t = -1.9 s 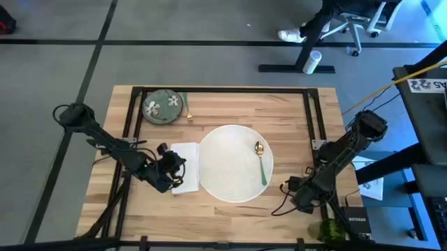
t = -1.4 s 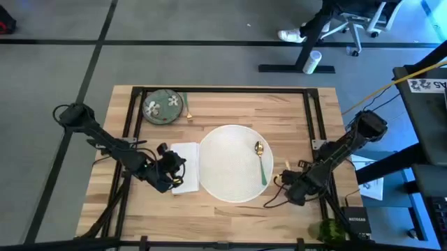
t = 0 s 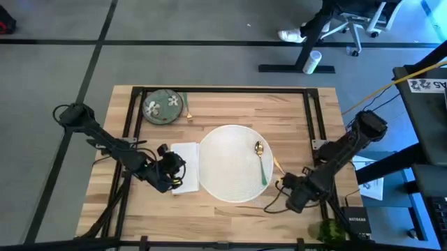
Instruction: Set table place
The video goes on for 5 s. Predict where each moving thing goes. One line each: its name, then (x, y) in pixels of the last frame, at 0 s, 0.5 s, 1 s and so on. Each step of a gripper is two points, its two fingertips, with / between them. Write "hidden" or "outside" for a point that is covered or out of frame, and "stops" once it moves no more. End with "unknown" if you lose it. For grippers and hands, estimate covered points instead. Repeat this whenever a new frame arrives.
gold knife: (286, 176) (286, 178) (281, 181) (263, 181) (252, 181) (252, 181) (252, 180) (249, 177) (247, 175) (248, 169) (252, 161)
right gripper: (289, 184)/(293, 182) (289, 185)/(292, 183) (287, 186)/(289, 183) (274, 191)/(277, 188) (262, 194)/(265, 190) (257, 189)/(263, 184) (251, 184)/(258, 179) (250, 181)/(255, 177) (248, 178)/(252, 175) (249, 173)/(253, 171) (251, 166)/(255, 165)

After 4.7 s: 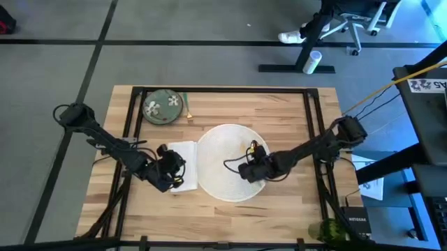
right gripper: (250, 170)/(254, 169) (250, 166)/(254, 165) (249, 167)/(253, 166) (249, 167)/(253, 166) (249, 167)/(254, 167) (249, 167)/(255, 165) (251, 167)/(258, 162) (258, 169)/(261, 162) (265, 176)/(267, 170) (265, 177)/(266, 172) (263, 178)/(264, 173)

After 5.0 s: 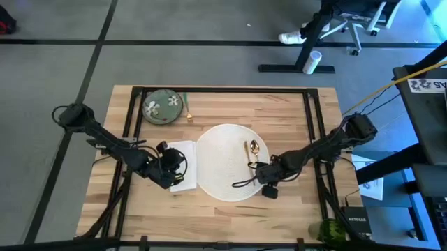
right gripper: (263, 178)/(264, 173) (256, 178)/(258, 173) (256, 171)/(257, 166) (254, 168)/(256, 163) (255, 168)/(256, 164) (260, 169)/(262, 163) (265, 169)/(267, 162) (281, 176)/(282, 166) (310, 200)/(308, 188) (325, 225)/(322, 213) (329, 229)/(326, 219)

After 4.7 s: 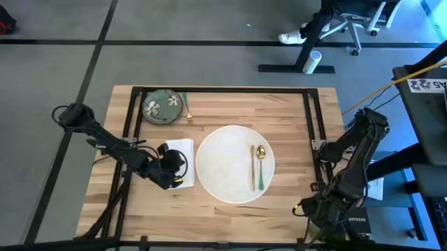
green glass: (328, 231) (328, 231) (328, 230) hidden hidden (292, 155) (282, 135) (277, 123) (274, 119) stops
right gripper: (328, 229)/(324, 217) (330, 229)/(328, 220) (328, 225)/(327, 219) (323, 211)/(322, 206) (312, 184)/(311, 179) (299, 152)/(297, 148) (291, 134)/(288, 129) (284, 121)/(281, 116) (279, 116)/(277, 110) stops

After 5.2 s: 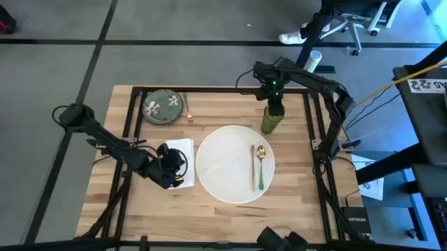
left gripper: (177, 179)/(174, 169) (177, 179)/(174, 169) (177, 179)/(174, 169) (177, 179)/(174, 169) (177, 179)/(174, 169) (177, 179)/(174, 169) (177, 179)/(174, 168) (177, 178)/(175, 166) (175, 169)/(173, 156) (173, 154)/(169, 141) (170, 142)/(166, 128)
right gripper: (277, 114)/(275, 109) (276, 115)/(274, 109) (276, 115)/(274, 109) (276, 116)/(274, 108) (277, 116)/(273, 105) (278, 116)/(273, 103) (278, 116)/(273, 103) (274, 112)/(268, 99) (267, 114)/(260, 101) (260, 122)/(252, 110) (254, 129)/(245, 117)

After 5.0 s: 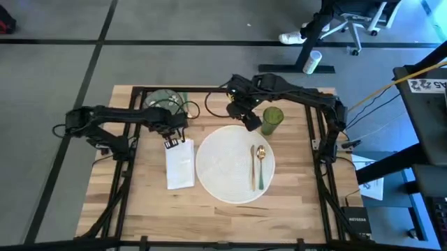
green floral plate: (163, 107) (162, 106) (161, 104) (161, 104) (161, 104) (161, 105) (164, 109) (163, 105) (171, 107) (182, 116) (200, 128)
left gripper: (170, 142)/(166, 128) (170, 136)/(166, 121) (169, 128)/(164, 115) (167, 126)/(163, 113) (166, 125)/(162, 113) (164, 125)/(161, 112) (164, 122)/(161, 114) (161, 117)/(159, 111) (165, 118)/(162, 112) (173, 125)/(172, 119) (191, 135)/(190, 130)
right gripper: (254, 129)/(245, 117) (254, 129)/(245, 117) (254, 129)/(245, 117) (254, 129)/(245, 117) (254, 129)/(245, 117) (254, 129)/(245, 117) (254, 128)/(245, 116) (259, 123)/(250, 111) (269, 120)/(260, 108) (278, 117)/(268, 106) (283, 115)/(274, 104)

